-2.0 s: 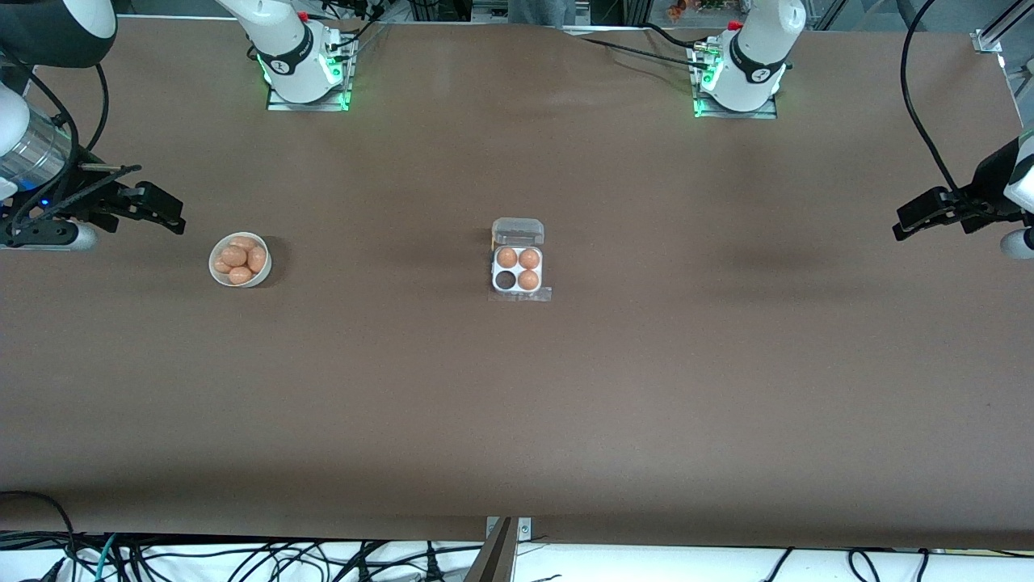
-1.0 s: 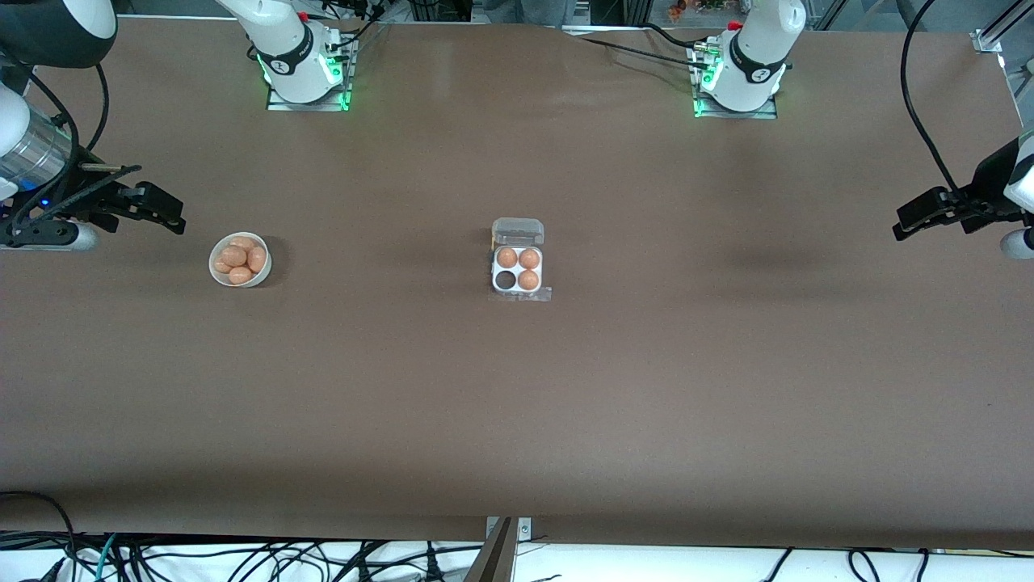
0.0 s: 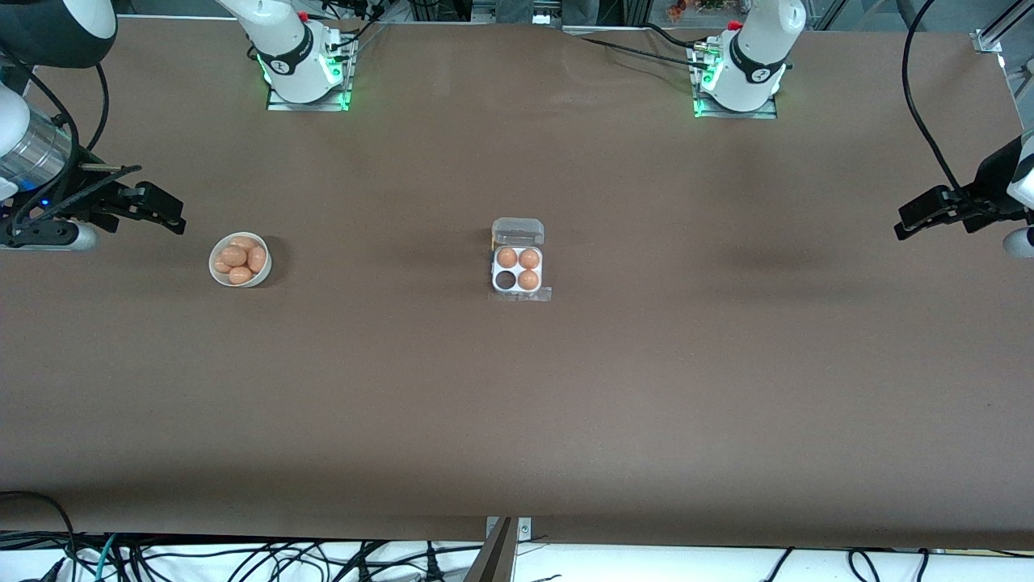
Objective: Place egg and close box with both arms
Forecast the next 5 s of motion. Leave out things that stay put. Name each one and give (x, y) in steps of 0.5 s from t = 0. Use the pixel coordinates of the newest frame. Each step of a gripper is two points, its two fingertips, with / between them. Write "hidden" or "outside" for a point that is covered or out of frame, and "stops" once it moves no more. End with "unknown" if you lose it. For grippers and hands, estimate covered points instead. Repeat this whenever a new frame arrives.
robot's right gripper: (119, 227)/(180, 229) (119, 227)/(180, 229) (119, 227)/(180, 229) (158, 246)/(213, 249) (193, 265)/(239, 267) (210, 256)/(254, 257) (208, 257)/(251, 257) (218, 259)/(249, 258) (224, 259)/(246, 259) (219, 256)/(242, 256) (252, 256)/(277, 256)

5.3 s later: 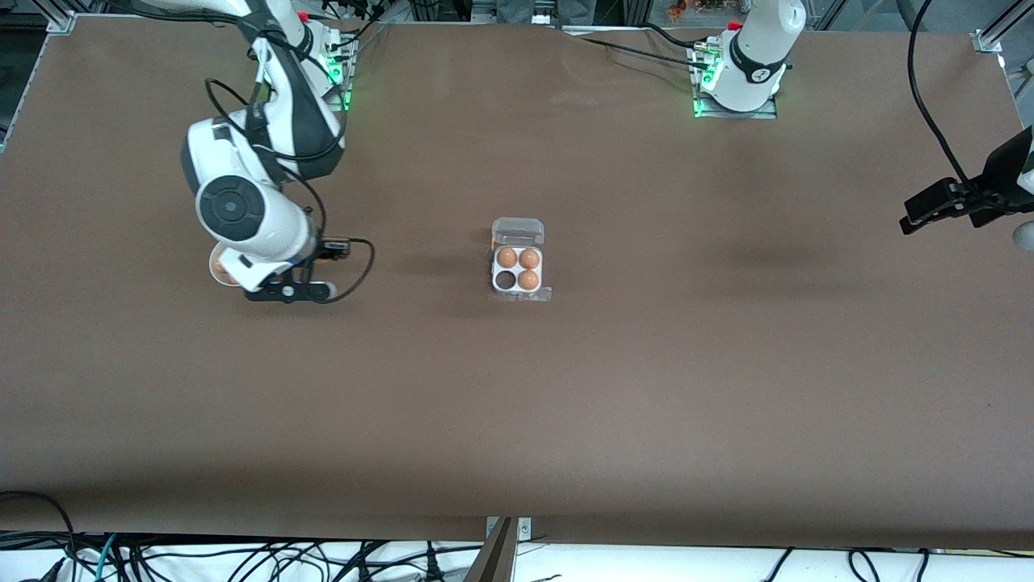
robot's left gripper: (906, 228)/(970, 220) (907, 228)/(971, 220) (908, 228)/(972, 220) (908, 228)/(973, 220) (908, 228)/(973, 220) (908, 228)/(973, 220) (908, 228)/(973, 220) (908, 228)/(973, 220) (908, 228)/(973, 220) (832, 200)/(889, 202) (737, 172)/(745, 173)
robot's right gripper: (306, 255)/(331, 255) (403, 261)/(427, 263) (457, 272)/(480, 275) (488, 277)/(510, 280) (492, 276)/(513, 279) (494, 272)/(516, 276) (489, 271)/(518, 276) (480, 281)/(523, 286) (458, 300)/(502, 306) (390, 318)/(435, 328) (323, 325)/(372, 333)

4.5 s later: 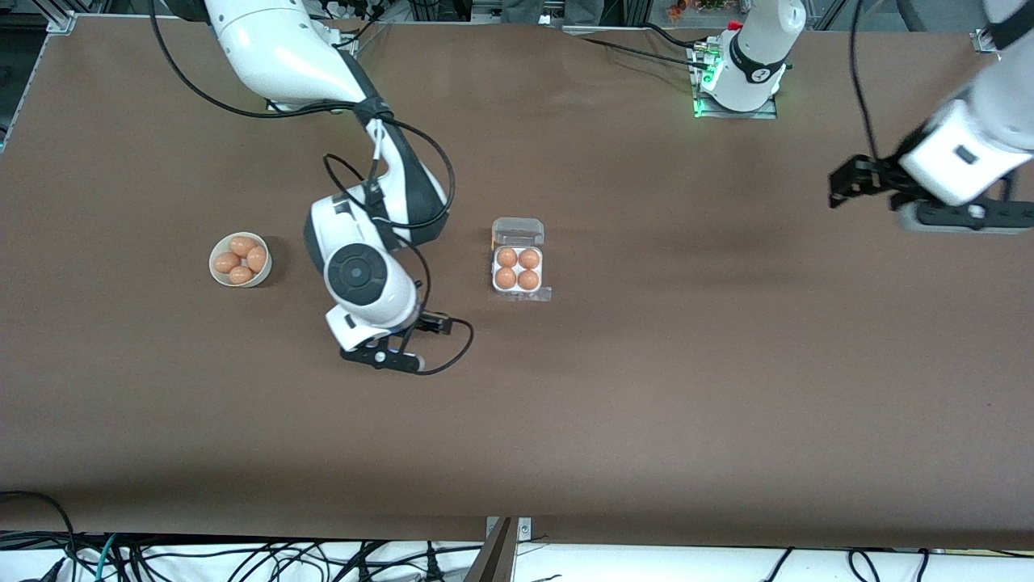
clear plastic egg box lid: (517, 231) (517, 231) (517, 231) (517, 231) (517, 234) (517, 241) (517, 248) (517, 260) stops
robot's left gripper: (828, 199)/(885, 201) (734, 171)/(741, 172) (629, 159)/(630, 159) (583, 154)/(583, 154) (537, 173)/(537, 172) (527, 191)/(528, 191) (527, 210)/(528, 210) (525, 237)/(526, 237) (575, 283)/(593, 277) (658, 310)/(704, 301) (720, 329)/(774, 319)
robot's right gripper: (387, 318)/(433, 328) (320, 325)/(370, 333) (204, 302)/(260, 306) (129, 234)/(193, 235) (124, 217)/(188, 218) (133, 225)/(196, 226) (132, 226)/(195, 227) (131, 226)/(194, 227) (125, 227)/(188, 229) stops

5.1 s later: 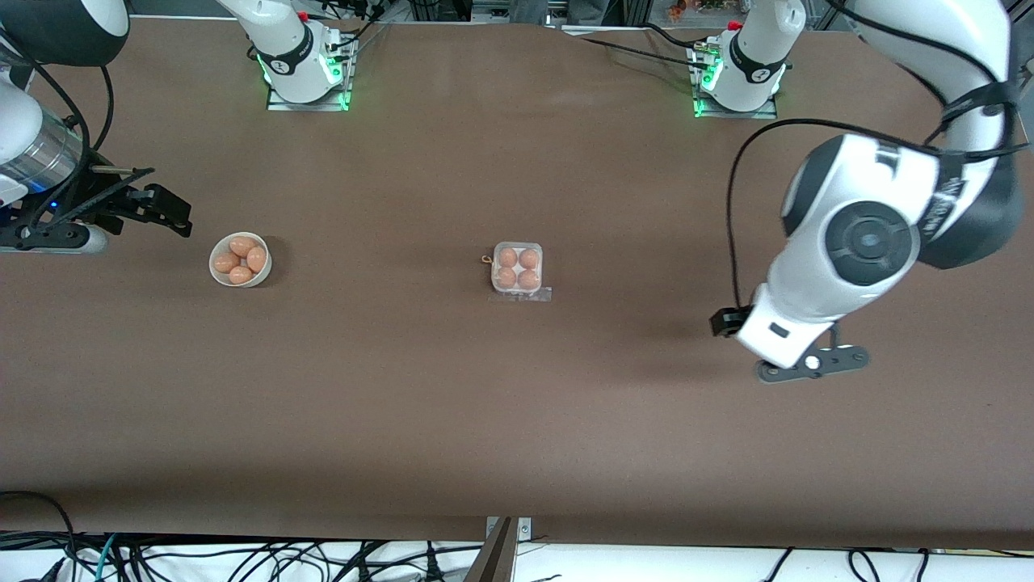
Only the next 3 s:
robot's left gripper: (731, 330)/(787, 321) (862, 304)/(932, 297) (952, 255)/(1022, 248) (935, 236)/(1000, 230) (896, 220)/(962, 219) (882, 218)/(947, 218) (872, 218)/(936, 219)

